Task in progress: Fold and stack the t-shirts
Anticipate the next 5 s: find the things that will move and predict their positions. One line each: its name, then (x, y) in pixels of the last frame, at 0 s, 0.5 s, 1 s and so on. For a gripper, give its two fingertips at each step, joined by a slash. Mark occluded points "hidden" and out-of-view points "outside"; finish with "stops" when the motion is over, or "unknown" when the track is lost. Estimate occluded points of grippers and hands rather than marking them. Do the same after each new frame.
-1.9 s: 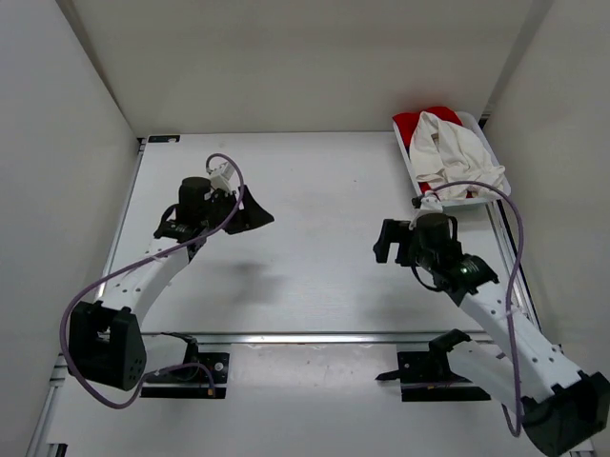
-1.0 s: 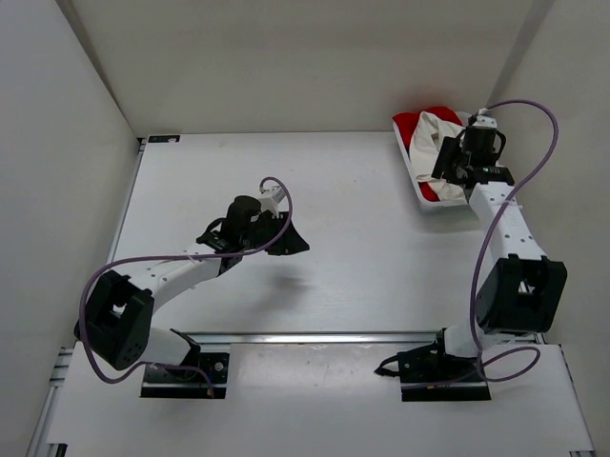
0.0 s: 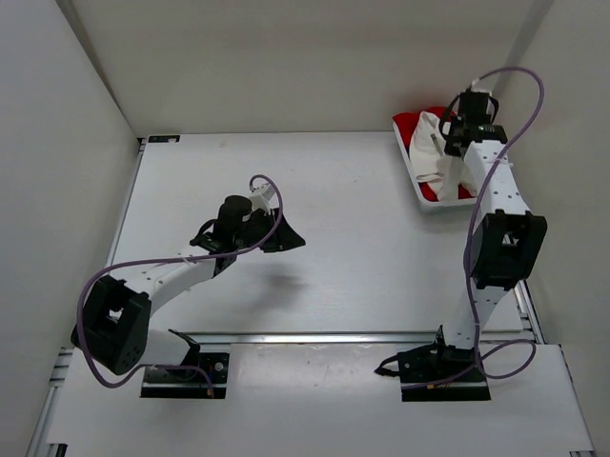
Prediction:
white t-shirt: (449, 155) (356, 164) (291, 251) (291, 271) (291, 271) (289, 269) (289, 241) (287, 224) stops
robot's left gripper: (296, 241)/(305, 240) (249, 206)/(260, 200) (241, 228)/(254, 220) (255, 257)/(275, 256) (263, 282)/(278, 284) (266, 271)/(266, 271) (246, 204)/(246, 204) (197, 162)/(207, 151) (194, 257)/(204, 246) (176, 292)/(185, 279) (188, 276)/(189, 275)
robot's right gripper: (454, 149)/(454, 149) (370, 19)/(370, 19) (371, 168)/(371, 168) (352, 128)/(373, 127) (328, 297)/(346, 290) (325, 282)/(325, 282) (378, 222)/(378, 222) (375, 181)/(387, 183) (340, 286)/(349, 283) (347, 293)/(357, 291) (344, 296)/(357, 292)

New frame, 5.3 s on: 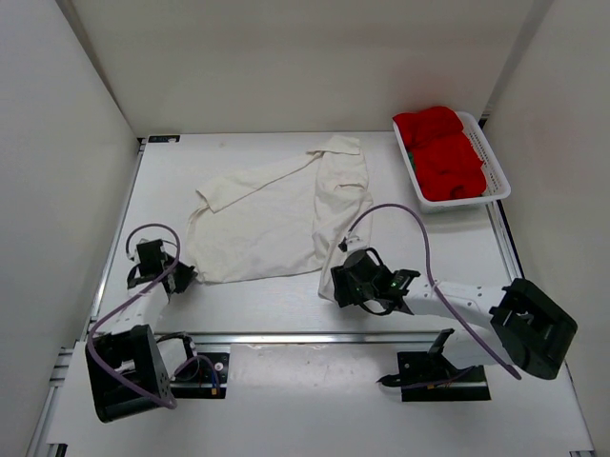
white t-shirt: (284, 220) (288, 215) (301, 191) (289, 174) (278, 161) (273, 158) (283, 178) (294, 198) (299, 203) (298, 192) (297, 188)
robot's left gripper: (194, 274)/(194, 274) (206, 259)/(207, 258) (196, 145)/(197, 145) (119, 83)/(119, 82) (190, 147)/(190, 146) (151, 66)/(151, 65) (159, 142)/(159, 141) (190, 259)/(190, 259) (187, 243)/(187, 242) (185, 217)/(186, 217) (178, 215)/(182, 204)
robot's right gripper: (337, 296)/(351, 291) (338, 287)/(338, 287) (382, 170)/(382, 170) (393, 71)/(393, 71) (412, 84)/(412, 84) (396, 46)/(396, 46) (402, 149)/(402, 149) (392, 283)/(392, 283) (390, 258)/(390, 258) (379, 187)/(379, 187) (364, 152)/(371, 153)

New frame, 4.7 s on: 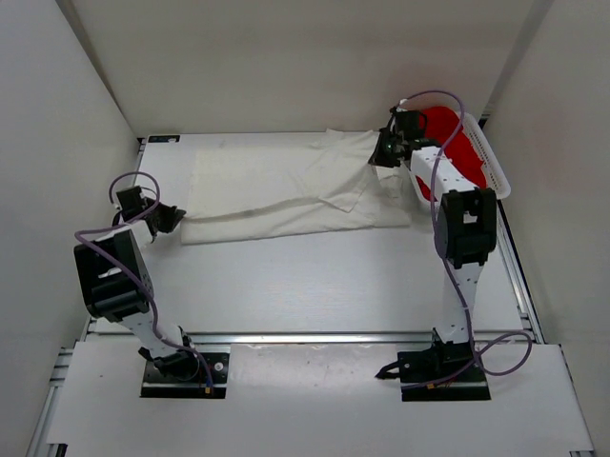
white t-shirt: (297, 188) (297, 188) (297, 188) (294, 193) (296, 207) (301, 225) (303, 230) stops
robot's left gripper: (181, 213)/(182, 212) (180, 232)/(186, 218) (193, 245)/(197, 236) (191, 236)/(191, 236) (188, 264)/(188, 264) (180, 279)/(196, 260) (256, 254)/(262, 252) (255, 263)/(261, 261) (254, 263)/(260, 261) (265, 263)/(271, 261) (270, 265)/(276, 263)
robot's right gripper: (370, 160)/(370, 160) (376, 183)/(376, 183) (385, 223)/(398, 228) (393, 218)/(393, 218) (401, 270)/(401, 270) (400, 264)/(413, 271) (349, 260)/(356, 261) (348, 258)/(351, 259) (333, 226)/(333, 226) (338, 206)/(342, 206) (358, 173)/(366, 173)

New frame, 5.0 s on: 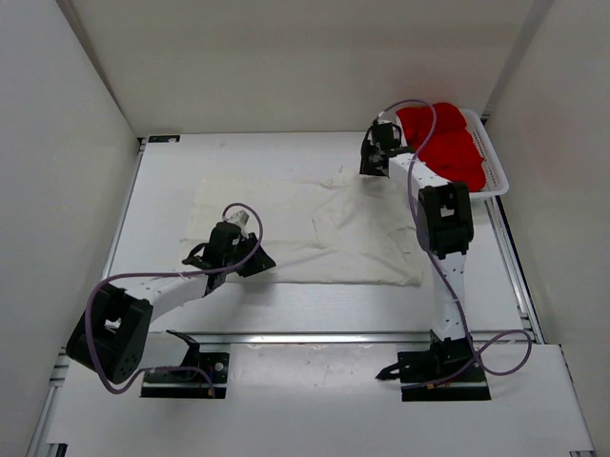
robot's left gripper: (269, 265)/(275, 263) (272, 268)/(278, 266) (268, 266)/(274, 264) (263, 265)/(269, 262) (265, 264)/(271, 261) (262, 263)/(268, 261) (262, 259)/(267, 257) (263, 253)/(269, 250) (276, 252)/(282, 249) (264, 267)/(268, 264) (257, 280)/(263, 276)
robot's right gripper: (363, 170)/(370, 171) (341, 167)/(351, 167) (336, 163)/(336, 163) (336, 155)/(344, 155) (343, 175)/(347, 175) (331, 167)/(337, 168) (323, 167)/(324, 168) (320, 150)/(327, 152) (373, 172)/(377, 172) (378, 211)/(378, 211) (376, 224)/(379, 224)

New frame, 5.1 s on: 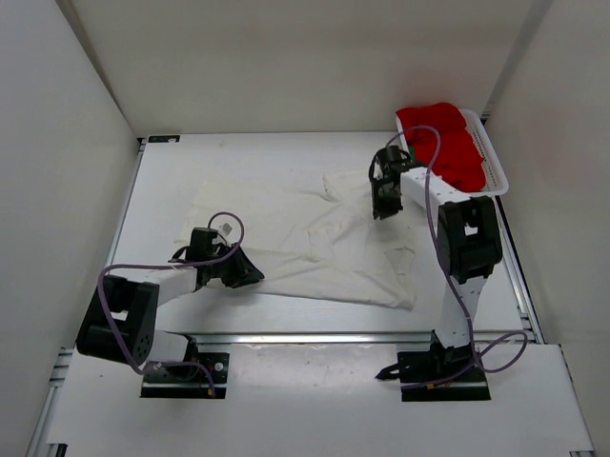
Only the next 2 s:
robot's left gripper: (257, 280)/(263, 276) (260, 262)/(268, 258) (259, 256)/(267, 252) (233, 192)/(242, 186) (194, 173)/(204, 166)
robot's right gripper: (376, 216)/(379, 217) (369, 166)/(375, 166) (369, 170)/(369, 170) (367, 165)/(367, 165) (356, 164)/(356, 164)

